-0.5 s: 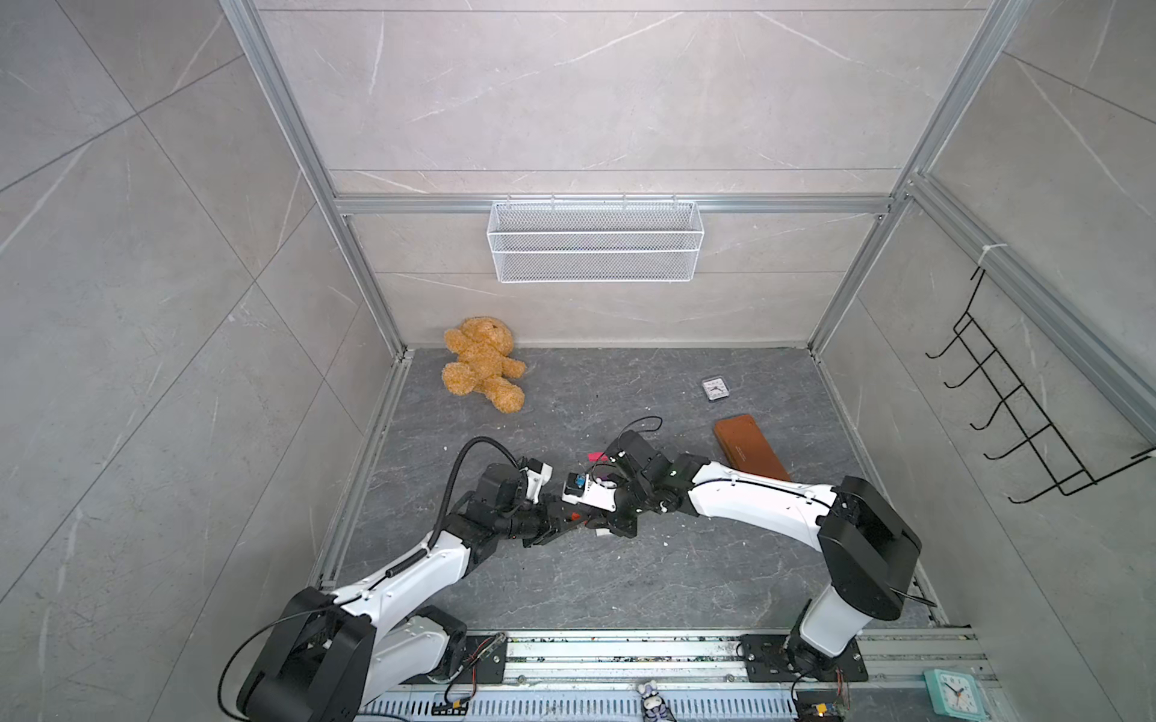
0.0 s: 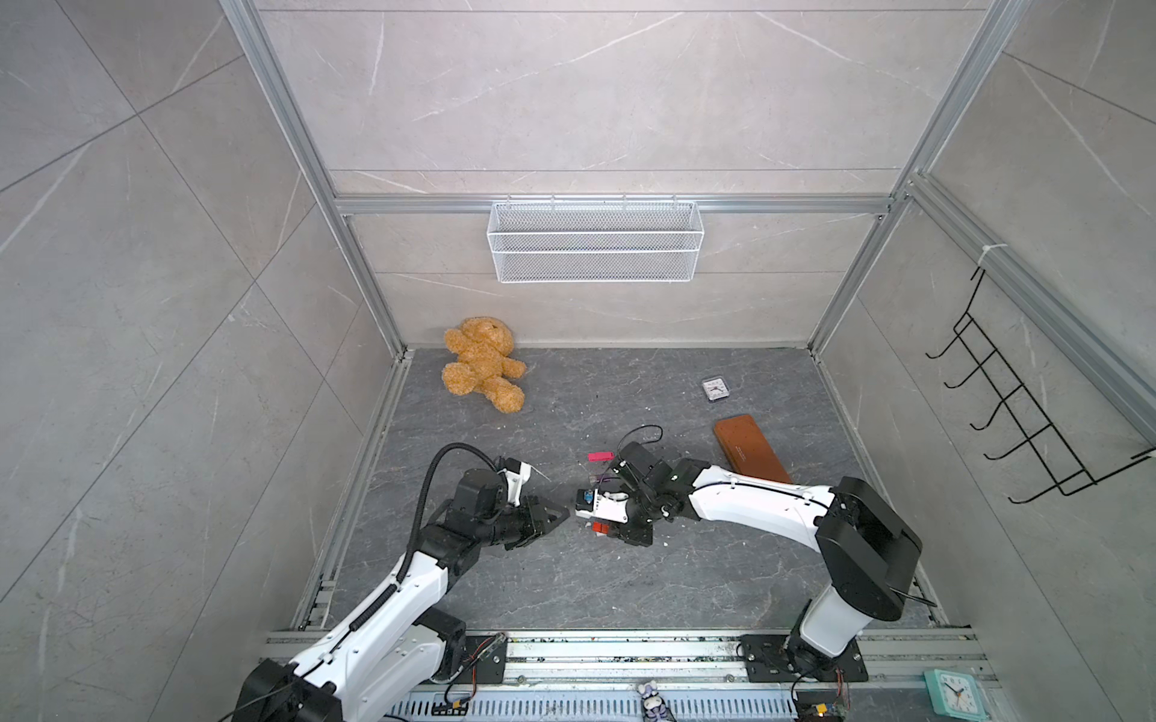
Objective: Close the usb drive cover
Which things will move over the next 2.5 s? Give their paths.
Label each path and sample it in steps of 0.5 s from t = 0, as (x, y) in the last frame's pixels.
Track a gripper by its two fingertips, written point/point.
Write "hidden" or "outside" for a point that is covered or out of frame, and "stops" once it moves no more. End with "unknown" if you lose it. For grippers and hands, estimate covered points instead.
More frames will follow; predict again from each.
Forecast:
red usb drive: (605, 529) (609, 539) (613, 549) stops
robot's left gripper: (557, 519)/(567, 512) (537, 519)/(548, 511) (536, 523)/(547, 514) (479, 468)/(494, 461) (450, 476)/(467, 474) (451, 459)/(469, 456)
robot's right gripper: (611, 534)/(611, 527) (618, 553)/(618, 546) (618, 553)/(617, 538) (652, 473)/(661, 460) (718, 453)/(746, 447) (726, 446)/(767, 443)

